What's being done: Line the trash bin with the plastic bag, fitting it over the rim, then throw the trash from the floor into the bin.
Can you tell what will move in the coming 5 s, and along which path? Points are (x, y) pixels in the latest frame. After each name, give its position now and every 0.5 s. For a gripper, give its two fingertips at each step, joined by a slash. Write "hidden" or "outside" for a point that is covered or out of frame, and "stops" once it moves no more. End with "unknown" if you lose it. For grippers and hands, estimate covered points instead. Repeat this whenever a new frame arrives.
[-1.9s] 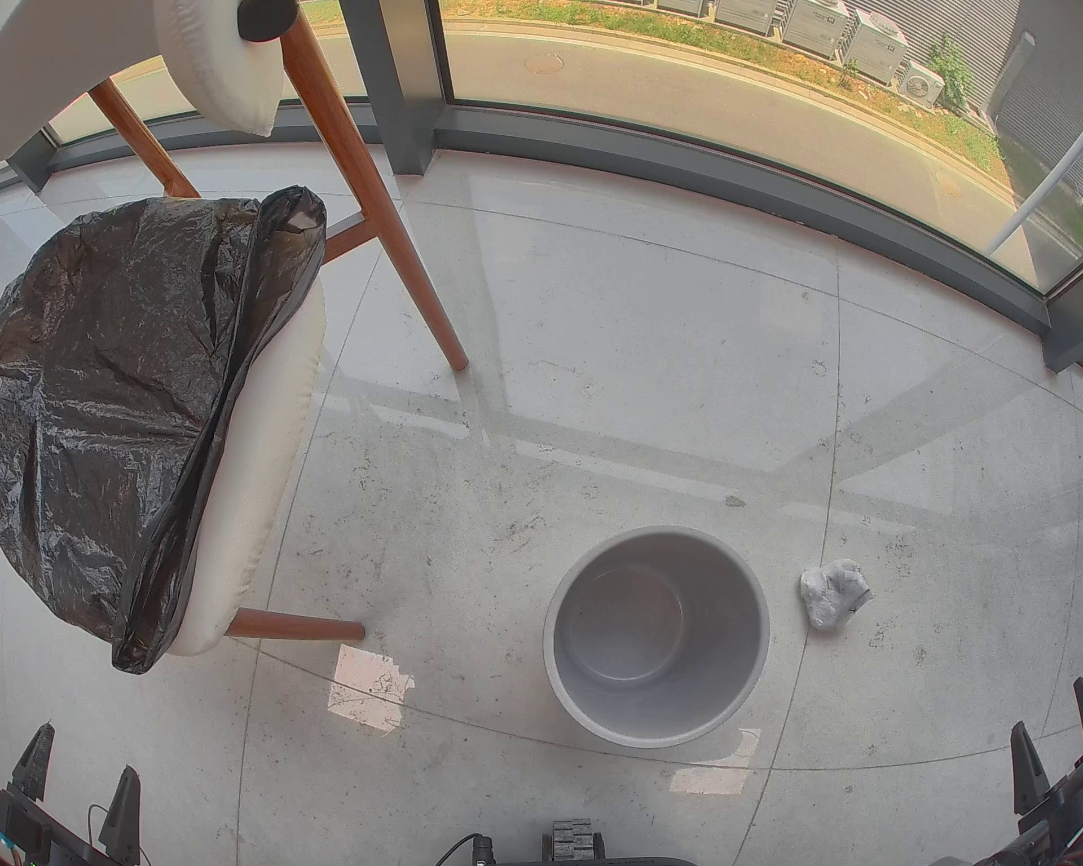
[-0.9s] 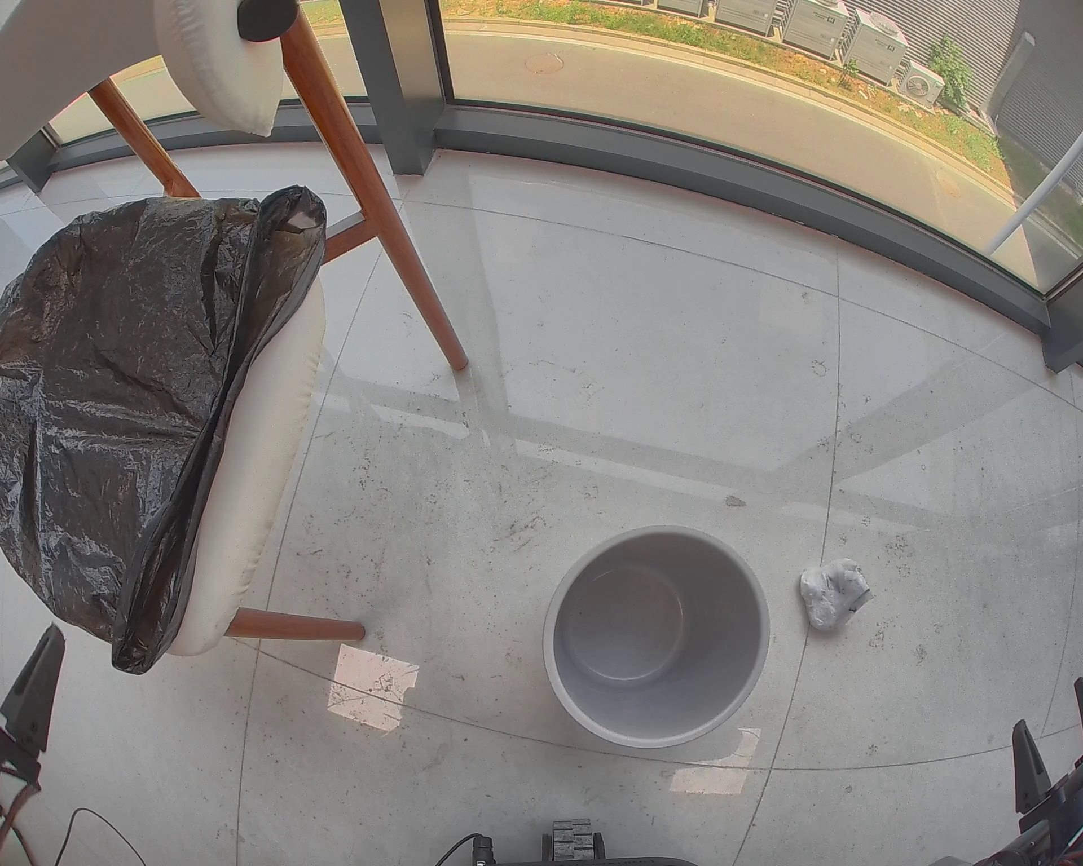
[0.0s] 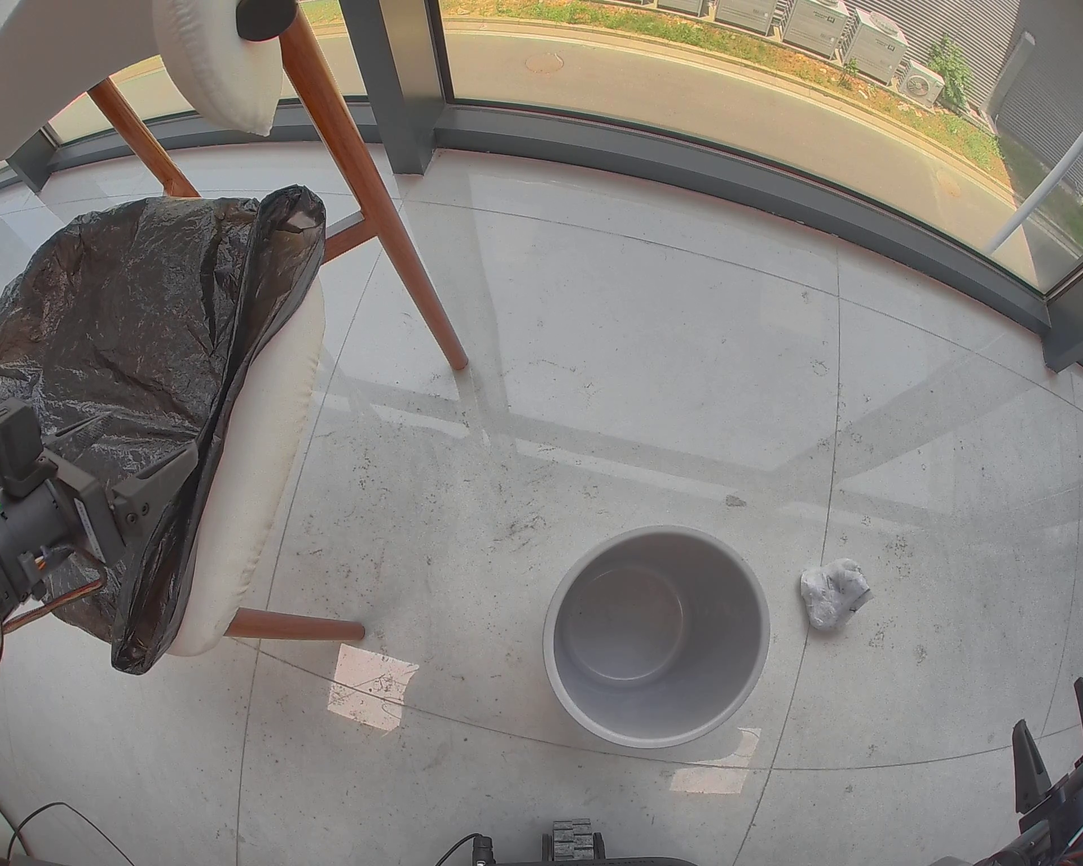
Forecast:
black plastic bag: (139, 399) (139, 399) (139, 399) (143, 401) (154, 415) (195, 478) (289, 525) (461, 547) (633, 570) (716, 611) (704, 646)
robot's left gripper: (115, 422)/(193, 451) (167, 414)/(250, 451) (186, 426)/(271, 465) (226, 459)/(231, 461) (221, 441)/(225, 440) (256, 483)/(257, 478) (269, 530)/(262, 529) (427, 807)/(416, 822) (831, 521)/(842, 520) (912, 640)/(922, 639) (887, 670)/(896, 670)

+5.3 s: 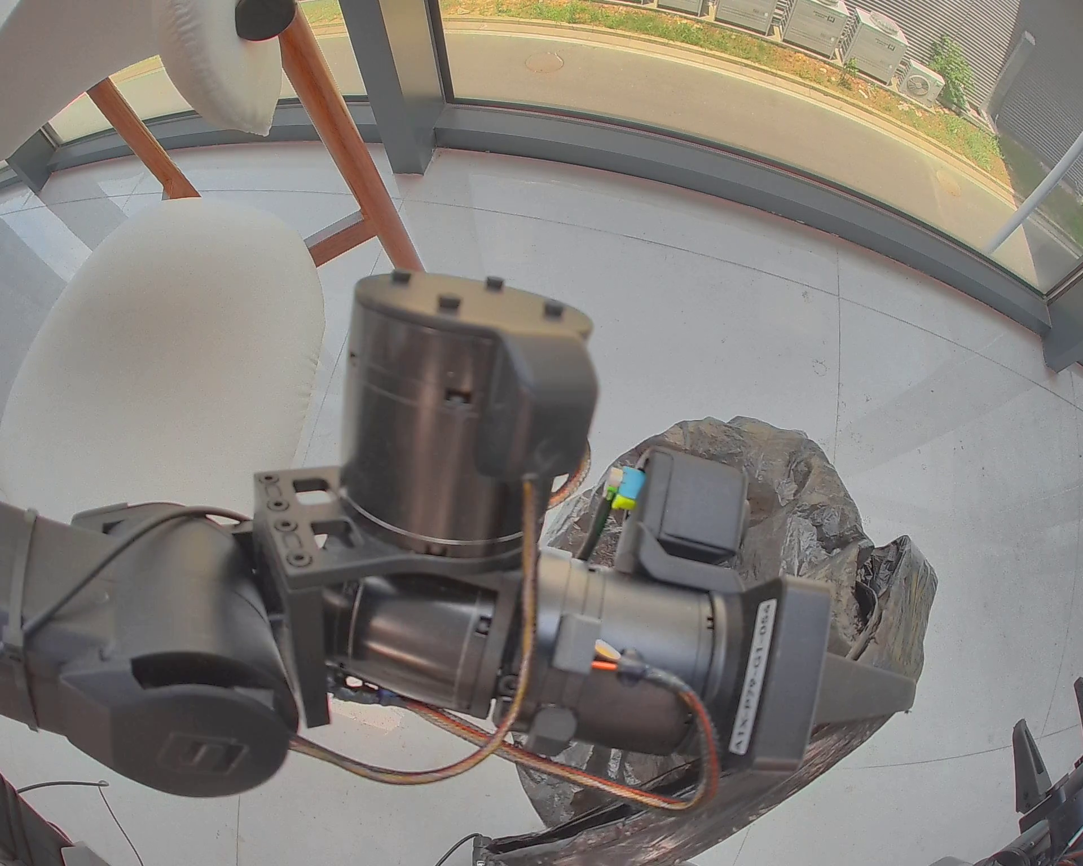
black plastic bag: (731, 639) (765, 651) (741, 663) (717, 675) (687, 678) (647, 680) (602, 685) (601, 682) (601, 683) (604, 690) (597, 704)
robot's left gripper: (903, 695)/(912, 695) (917, 665)/(923, 665) (863, 730)/(869, 730) (825, 778)/(830, 778) (800, 762)/(806, 762) (724, 783)/(729, 784) (666, 816)/(671, 817) (665, 816)/(669, 818) (661, 822)/(665, 825) (656, 847)/(660, 850) (650, 863)/(654, 865)
robot's right gripper: (1020, 722)/(1076, 685) (1020, 722)/(1076, 685) (1020, 722)/(1076, 685) (1020, 722)/(1076, 685) (1020, 722)/(1076, 685) (1019, 723)/(1076, 685) (1056, 690)/outside (985, 600)/(997, 602) (801, 537)/(831, 558) (733, 509)/(734, 511) (626, 535)/(627, 537)

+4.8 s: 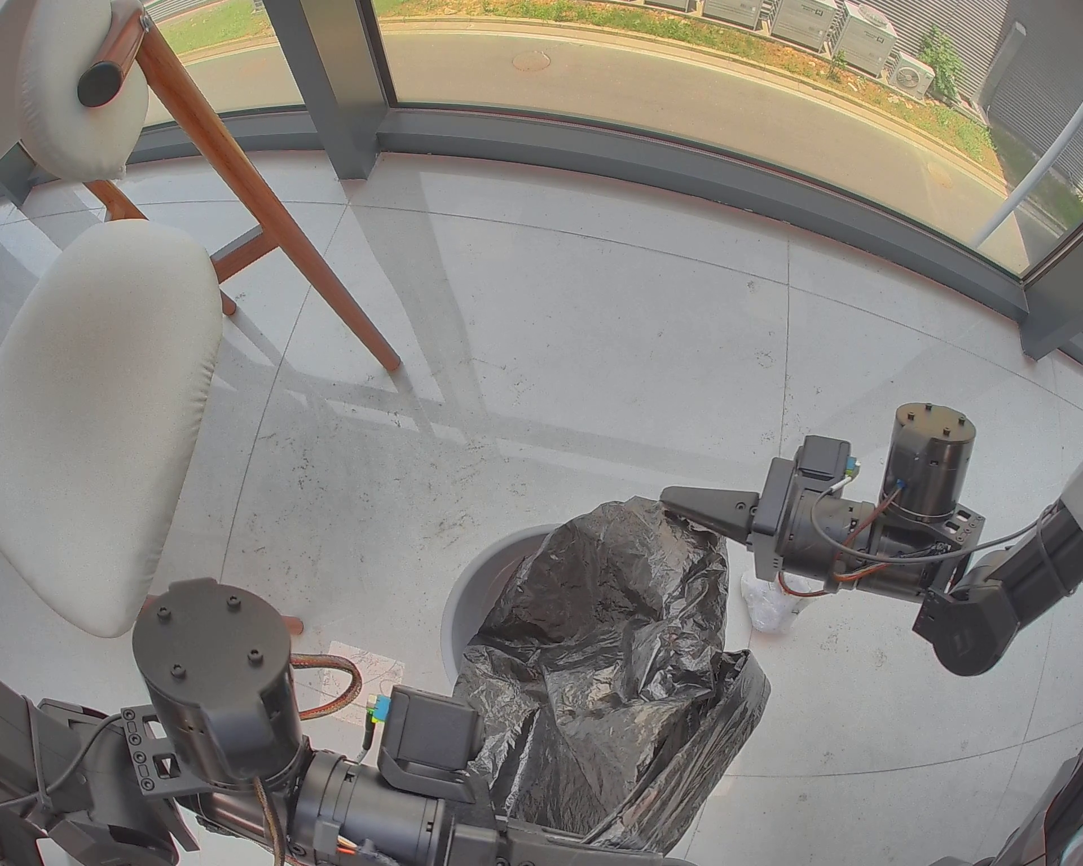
black plastic bag: (606, 697) (584, 716) (561, 731) (535, 712) (519, 672) (510, 658) (499, 670) (490, 677) (491, 666) (510, 662) (524, 659)
robot's left gripper: (652, 860)/(655, 863) (648, 856)/(652, 859) (637, 759)/(640, 761) (614, 615)/(616, 616) (560, 545)/(561, 545) (548, 565)/(550, 567) (593, 630)/(598, 633) (527, 686)/(531, 691) (540, 654)/(543, 661) (562, 698)/(564, 706) (566, 713)/(568, 720)
robot's right gripper: (662, 501)/(663, 503) (605, 610)/(607, 612) (618, 676)/(620, 677) (627, 695)/(629, 696) (655, 643)/(657, 645) (746, 557)/(746, 560) (766, 535)/(766, 538) (730, 585)/(731, 587) (641, 528)/(690, 613) (604, 598)/(691, 673) (579, 643)/(677, 674)

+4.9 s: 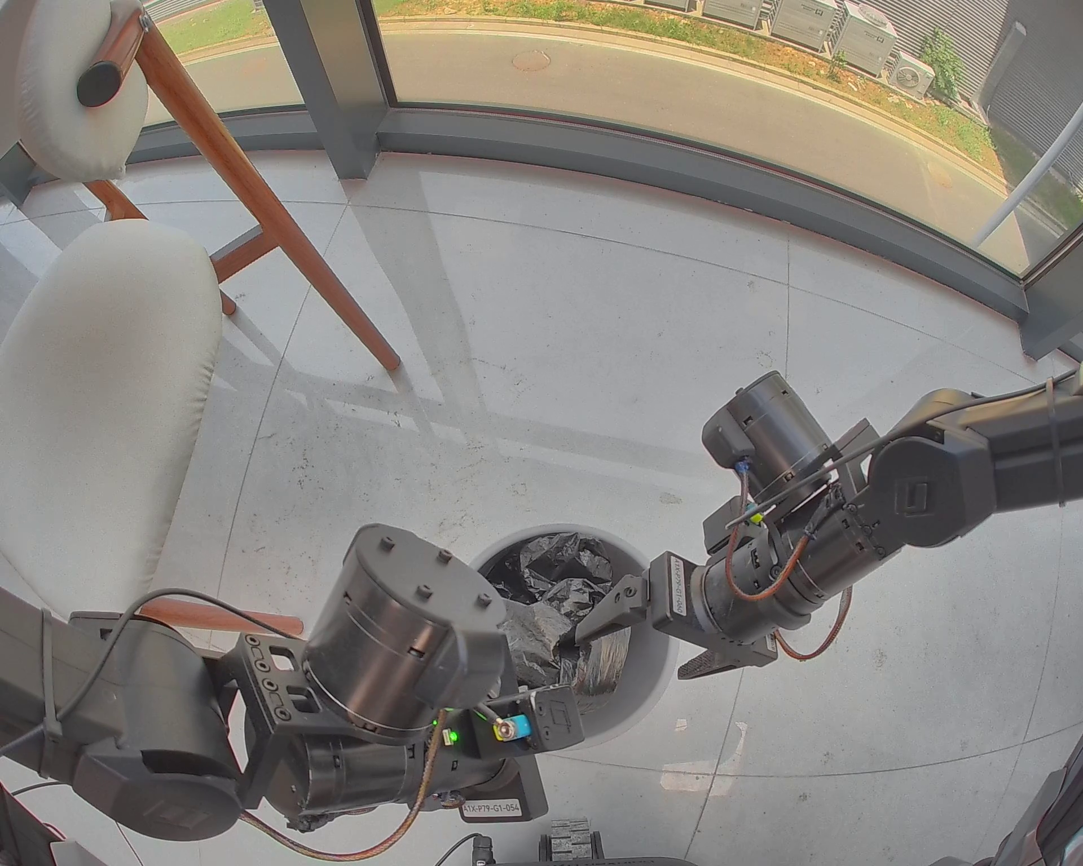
black plastic bag: (521, 660) (533, 655) (541, 653) (532, 645) (536, 644) (533, 639) (534, 637) (541, 638) (550, 646) stops
robot's left gripper: (567, 713)/(568, 720) (566, 714)/(568, 721) (553, 699)/(556, 706) (552, 682)/(555, 689) (546, 677)/(549, 684) (542, 670)/(546, 677) (541, 672)/(545, 679) (540, 678)/(543, 685) (539, 676)/(544, 683) (506, 661)/(615, 750) (461, 706)/(593, 764)
robot's right gripper: (583, 644)/(681, 675) (617, 674)/(717, 694) (685, 698)/(787, 707) (624, 666)/(733, 691) (643, 718)/(754, 735) (615, 676)/(721, 707) (619, 670)/(696, 695) (655, 654)/(660, 655) (631, 668)/(636, 668) (643, 653)/(648, 653) (658, 661)/(663, 660)

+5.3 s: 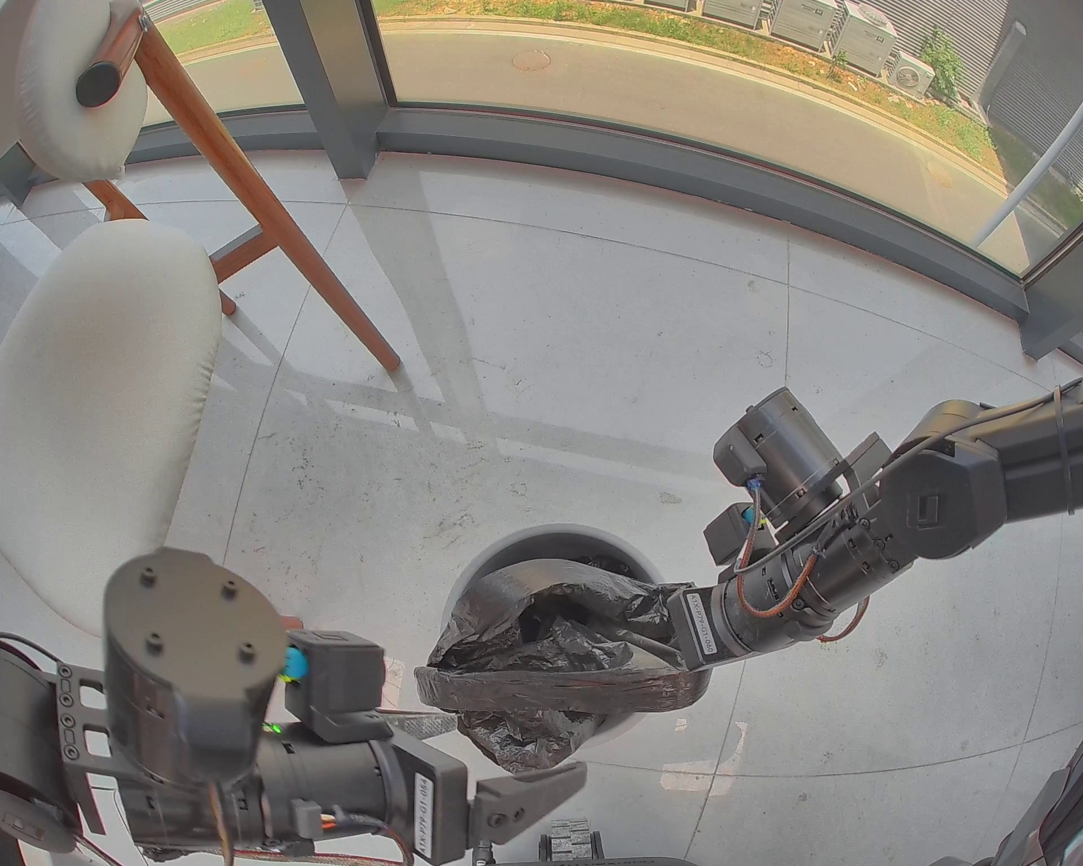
black plastic bag: (548, 656) (539, 633) (535, 610) (554, 605) (559, 604) (560, 602) (563, 598) (566, 594) (570, 592) (576, 602) (584, 616)
robot's left gripper: (456, 729)/(580, 777) (397, 701)/(474, 720) (401, 692)/(477, 707) (421, 698)/(501, 703) (483, 712)/(546, 637) (540, 723)/(602, 644) (562, 710)/(619, 630) (536, 693)/(589, 615) (520, 640)/(561, 558) (546, 619)/(548, 615) (595, 734)/(598, 731)
robot's right gripper: (666, 664)/(671, 663) (597, 622)/(601, 621) (618, 576)/(621, 576) (658, 589)/(661, 589) (668, 602)/(672, 602) (668, 608)/(671, 608) (669, 605)/(672, 605) (673, 592)/(676, 592) (672, 585)/(674, 584) (677, 598)/(680, 597) (709, 648)/(712, 648)

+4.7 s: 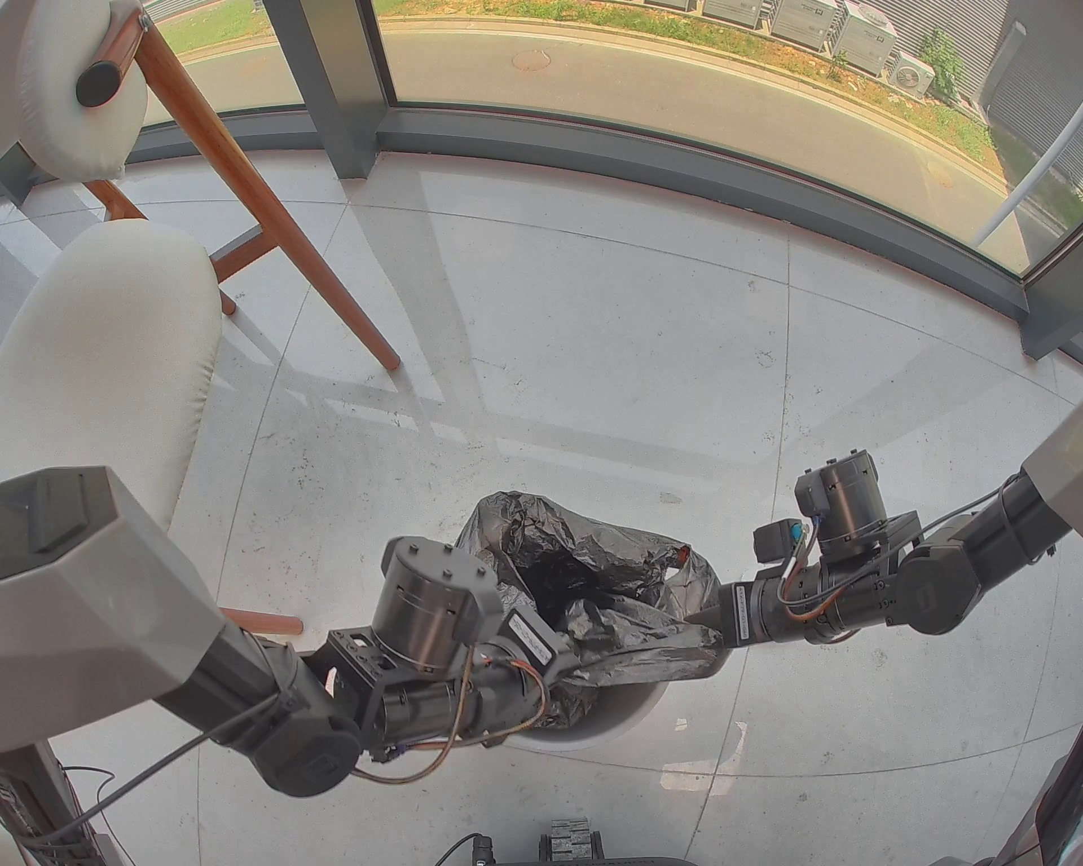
black plastic bag: (579, 606) (587, 622) (585, 643) (583, 655) (582, 664) (579, 657) (574, 644) stops
robot's left gripper: (573, 668)/(575, 664) (593, 743)/(596, 740) (564, 774)/(567, 771) (553, 809)/(557, 807) (534, 847)/(542, 843) (471, 844)/(559, 808) (430, 747)/(502, 691) (434, 621)/(501, 580) (450, 612)/(524, 601) (461, 603)/(537, 601) (498, 603)/(562, 602)
robot's right gripper: (688, 628)/(691, 627) (712, 654)/(715, 654) (696, 705)/(709, 701) (699, 701)/(763, 687) (731, 628)/(789, 636) (750, 616)/(807, 627) (753, 616)/(809, 627) (752, 626)/(809, 635) (754, 633)/(811, 642) (754, 642)/(811, 649) (758, 645)/(815, 652)

